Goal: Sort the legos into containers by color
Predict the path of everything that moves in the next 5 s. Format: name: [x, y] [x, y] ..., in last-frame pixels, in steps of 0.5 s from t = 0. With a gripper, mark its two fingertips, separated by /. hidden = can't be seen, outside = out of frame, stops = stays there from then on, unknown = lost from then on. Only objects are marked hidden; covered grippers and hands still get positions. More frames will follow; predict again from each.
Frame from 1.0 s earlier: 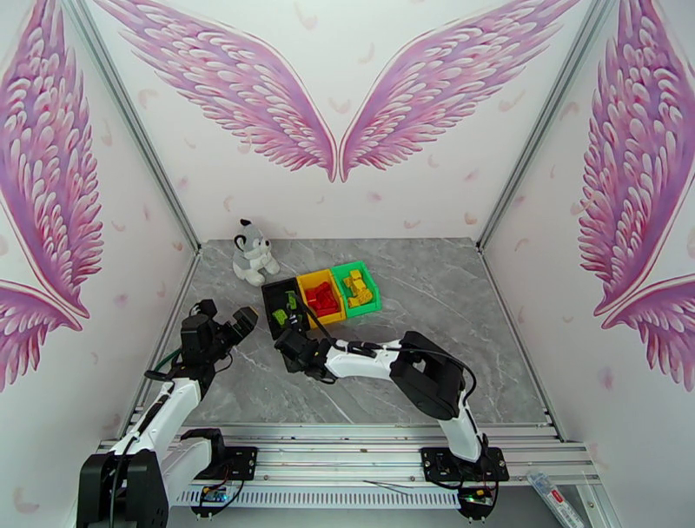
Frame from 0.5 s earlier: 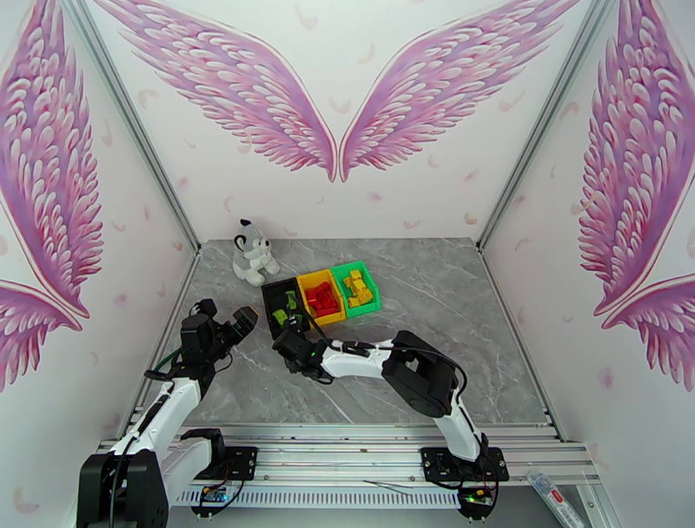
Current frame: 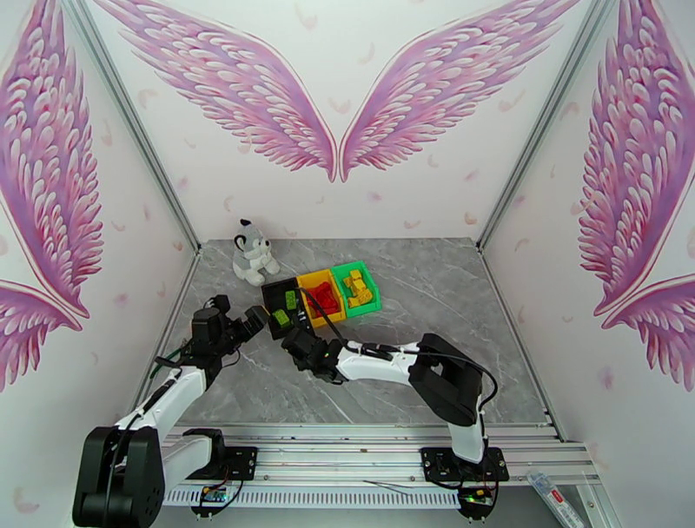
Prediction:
left gripper: [262, 309]/[266, 313] [254, 308]/[259, 312] [247, 308]/[251, 311] [242, 307]/[247, 311] [246, 307]/[250, 311] stops
right gripper: [295, 352]/[300, 341] [290, 336]/[296, 327] [284, 320]/[291, 312] [280, 316]/[292, 303] [283, 328]/[299, 309] [291, 342]/[303, 322] [290, 351]/[301, 329] [290, 350]/[299, 331] [292, 347]/[298, 335] [291, 343]/[297, 331] [283, 324]/[290, 315]

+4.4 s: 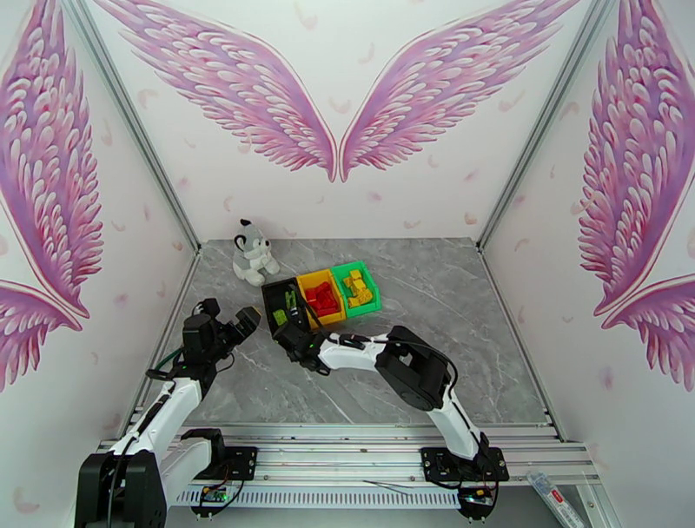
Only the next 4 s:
left gripper: [253, 310]/[257, 314] [249, 308]/[253, 312] [245, 306]/[249, 310] [245, 306]/[250, 310] [249, 306]/[253, 311] [236, 306]/[251, 306] [218, 306]/[246, 300] [200, 305]/[242, 293] [200, 304]/[243, 294]
right gripper: [293, 347]/[299, 335] [285, 328]/[292, 318] [276, 309]/[285, 301] [284, 298]/[304, 291] [303, 290]/[341, 286] [340, 295]/[382, 293] [381, 303]/[424, 304] [421, 311]/[466, 315] [416, 309]/[460, 312]

